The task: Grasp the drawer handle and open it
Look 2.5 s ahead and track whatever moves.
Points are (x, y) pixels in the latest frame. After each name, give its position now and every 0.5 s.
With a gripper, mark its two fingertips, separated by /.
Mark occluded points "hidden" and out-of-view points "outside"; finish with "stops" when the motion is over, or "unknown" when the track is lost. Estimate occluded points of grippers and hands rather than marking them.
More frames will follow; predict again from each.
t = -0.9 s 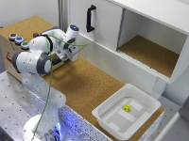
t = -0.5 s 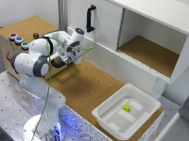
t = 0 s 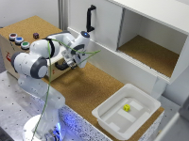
gripper: (76, 64)/(74, 61) (79, 67)/(74, 59) (79, 64)/(73, 56) (79, 62)/(72, 55) (75, 56)/(66, 49) (62, 40)/(51, 37)

